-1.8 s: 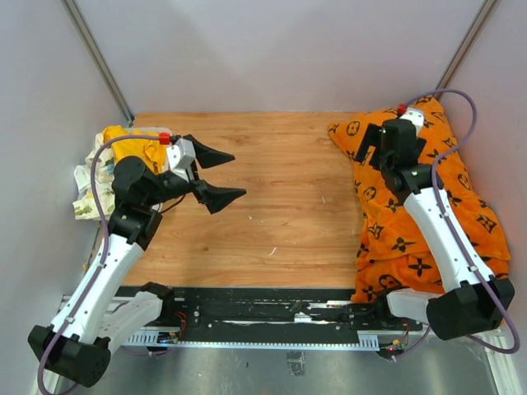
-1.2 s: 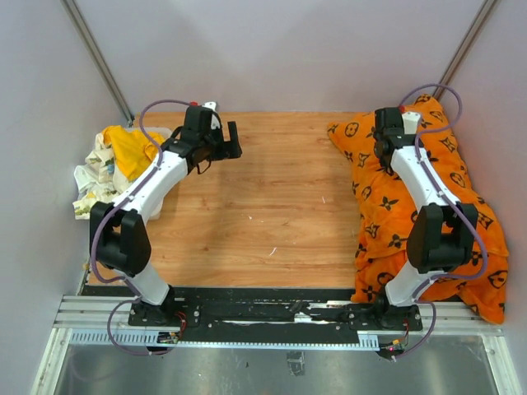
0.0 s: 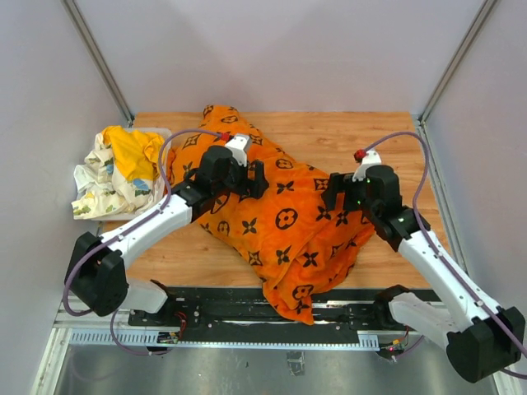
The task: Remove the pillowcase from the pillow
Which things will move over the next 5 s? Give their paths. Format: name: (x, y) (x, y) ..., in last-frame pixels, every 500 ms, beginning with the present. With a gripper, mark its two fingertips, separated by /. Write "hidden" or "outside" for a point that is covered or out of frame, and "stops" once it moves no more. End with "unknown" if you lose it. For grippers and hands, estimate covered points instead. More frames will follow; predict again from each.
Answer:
orange patterned pillowcase: (272, 210) (276, 194) (281, 176) (278, 174) stops
robot's left gripper: (243, 176)/(268, 183) (256, 150)/(256, 150) (241, 122)/(269, 126) (308, 154)/(330, 174) (311, 164)/(331, 183) (299, 164)/(321, 182) (285, 160)/(307, 175) (285, 161)/(307, 176) (285, 163)/(307, 176) (276, 163)/(299, 175) (293, 172)/(307, 195)
robot's right gripper: (323, 194)/(351, 191) (323, 168)/(324, 168) (312, 163)/(338, 162) (367, 178)/(392, 189) (359, 185)/(381, 198) (347, 185)/(370, 196) (319, 183)/(344, 190) (308, 182)/(335, 186) (357, 202)/(380, 216) (352, 208)/(372, 226) (341, 203)/(364, 217)

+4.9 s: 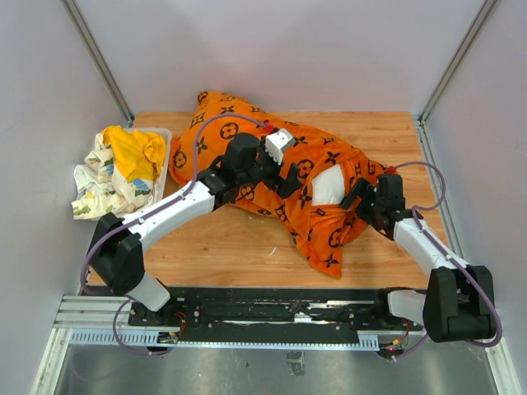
orange patterned pillowcase: (277, 174) (277, 174) (277, 174) (277, 174) (275, 173) (275, 173) (275, 172) (272, 167) (270, 162) (269, 157) (269, 150)
white pillow: (278, 171) (278, 171) (278, 171) (278, 171) (278, 171) (278, 171) (278, 170) (276, 163) (273, 157) (271, 150) (271, 143)
robot's left gripper: (285, 165)/(304, 185) (331, 198)/(333, 228) (334, 186)/(350, 207) (326, 185)/(347, 203) (298, 177)/(317, 195) (303, 177)/(324, 194) (303, 188)/(304, 188) (299, 176)/(299, 177) (299, 160)/(300, 161) (290, 149)/(291, 149) (287, 135)/(287, 135)
robot's right gripper: (341, 203)/(363, 217) (344, 203)/(368, 216) (346, 203)/(370, 215) (349, 203)/(374, 216) (347, 200)/(372, 212) (347, 199)/(371, 211) (345, 205)/(369, 217) (318, 213)/(343, 217) (295, 240)/(322, 233) (303, 229)/(306, 228) (309, 237)/(310, 236)

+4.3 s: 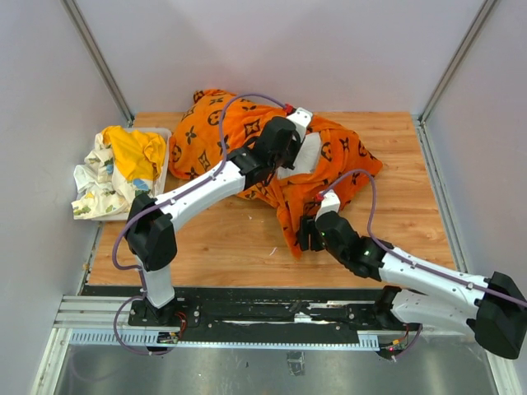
orange patterned pillowcase: (268, 159) (269, 152) (270, 145) (269, 150) (267, 154) (267, 158) (267, 159) (265, 161) (264, 162) (261, 165) (259, 167)
white pillow: (272, 152) (271, 145) (270, 138) (269, 143) (268, 149) (268, 154) (268, 155) (266, 158) (265, 162) (263, 166) (262, 168)
robot's left gripper: (292, 150)/(293, 150) (287, 145)/(288, 146) (280, 119)/(281, 119) (275, 127)/(276, 127) (275, 135)/(276, 135) (274, 150)/(274, 150) (271, 147)/(271, 148) (270, 153)/(271, 153) (267, 155)/(268, 156) (270, 162)/(271, 162) (272, 163)/(273, 163)
robot's right gripper: (298, 233)/(315, 228) (306, 232)/(307, 232) (318, 247)/(320, 246) (288, 173)/(320, 162) (279, 179)/(290, 173) (300, 208)/(303, 207) (300, 240)/(325, 230) (274, 178)/(302, 169) (303, 213)/(311, 211) (299, 234)/(321, 228) (311, 181)/(334, 173)

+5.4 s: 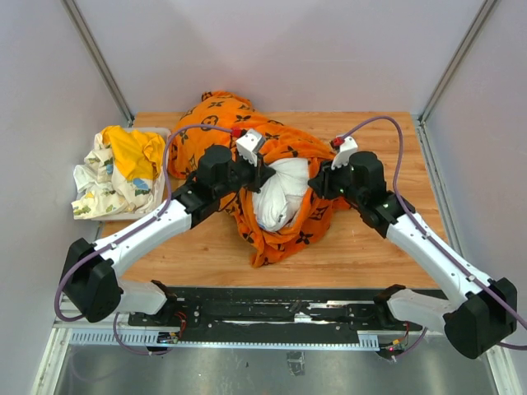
orange patterned pillowcase: (259, 168) (260, 169) (259, 170) (262, 175) (263, 175) (257, 184) (251, 193) (255, 181) (246, 173) (245, 170) (243, 166)
white pillow: (262, 170) (268, 170) (268, 175) (271, 178) (272, 177) (270, 190) (270, 196) (272, 176) (266, 167) (263, 163) (266, 157)
robot's left gripper: (274, 168)/(274, 169) (270, 162)/(271, 162) (266, 167)/(267, 167) (273, 175)/(274, 175) (269, 169)/(269, 170) (270, 181)/(270, 181) (264, 190)/(264, 191) (251, 152)/(252, 152) (248, 150)/(249, 150) (255, 146)/(256, 147) (267, 139)/(267, 140)
robot's right gripper: (309, 182)/(315, 180) (346, 185)/(347, 185) (340, 193)/(341, 194) (340, 189)/(362, 197) (337, 159)/(358, 162) (334, 176)/(343, 179) (316, 185)/(335, 193) (362, 161)/(383, 175) (303, 172)/(318, 179) (276, 161)/(293, 170) (275, 151)/(293, 159)

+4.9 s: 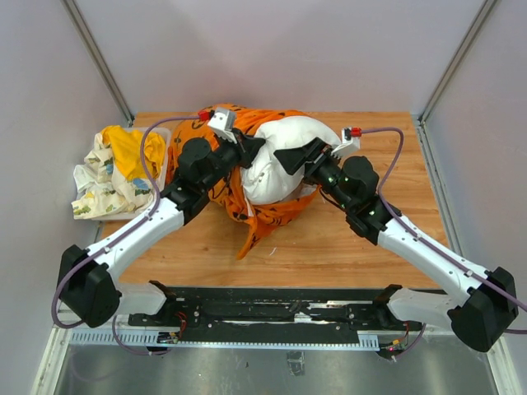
orange patterned pillowcase: (243, 166) (243, 168) (245, 168) (254, 173) (253, 174) (256, 175) (261, 172) (255, 159) (277, 154) stops
white pillow: (266, 156) (269, 162) (273, 164) (280, 169) (281, 172) (287, 171) (292, 161) (283, 139) (315, 132) (313, 133) (329, 125)
robot's left gripper: (265, 139)/(265, 139) (281, 162)/(282, 162) (275, 156)/(292, 174) (248, 141)/(268, 159) (266, 151)/(278, 157) (261, 143)/(262, 143) (215, 145)/(237, 144) (204, 137)/(231, 143) (207, 144)/(231, 142) (238, 146)/(248, 143) (226, 139)/(226, 139)
robot's right gripper: (274, 152)/(292, 159) (284, 152)/(305, 164) (297, 162)/(299, 163) (319, 166)/(321, 166) (302, 174)/(304, 174) (327, 165)/(329, 165) (338, 161)/(339, 161) (315, 114)/(317, 114) (358, 103)/(360, 104) (349, 112)/(350, 113) (354, 105)/(355, 106)

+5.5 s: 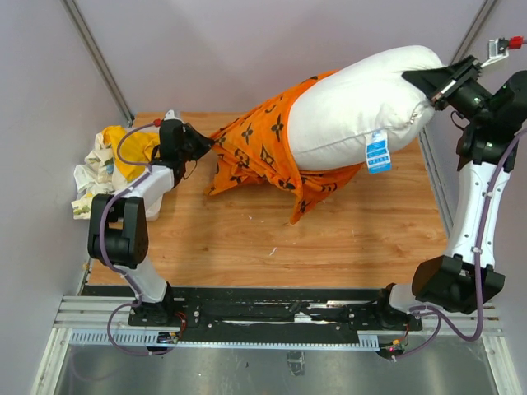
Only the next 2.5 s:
orange patterned pillowcase: (277, 151) (276, 161) (249, 158) (240, 161) (235, 164) (231, 167)
white pillow: (346, 117) (334, 126) (299, 133) (295, 137) (299, 141) (305, 144)
robot's left gripper: (210, 142)/(211, 141) (189, 140)/(209, 128) (215, 95)/(238, 89) (257, 115)/(258, 114) (209, 122)/(210, 121) (189, 131)/(209, 120)
robot's right gripper: (407, 72)/(408, 73) (368, 84)/(369, 85) (321, 114)/(321, 114) (319, 119)/(319, 119) (343, 119)/(344, 119) (355, 118)/(356, 119)

